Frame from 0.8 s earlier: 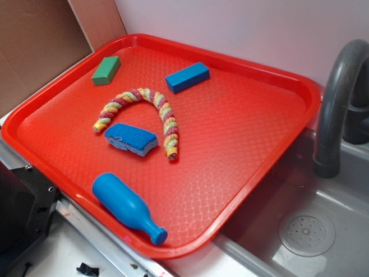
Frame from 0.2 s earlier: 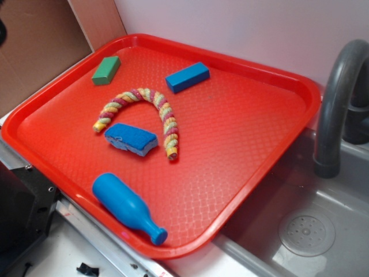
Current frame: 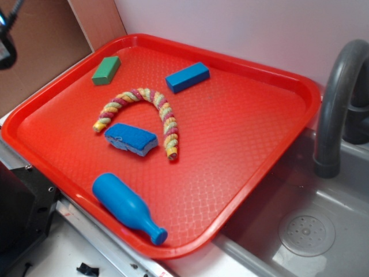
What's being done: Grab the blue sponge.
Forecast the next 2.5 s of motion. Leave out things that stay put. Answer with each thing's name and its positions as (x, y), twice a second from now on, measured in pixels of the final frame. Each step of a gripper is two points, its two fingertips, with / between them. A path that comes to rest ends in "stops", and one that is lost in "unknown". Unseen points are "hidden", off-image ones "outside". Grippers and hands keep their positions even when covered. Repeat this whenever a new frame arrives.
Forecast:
robot's right gripper: (17, 36)/(30, 58) (79, 52)/(66, 86) (128, 84)/(107, 121) (146, 117)/(125, 151) (150, 134)/(132, 163) (145, 136)/(133, 159)

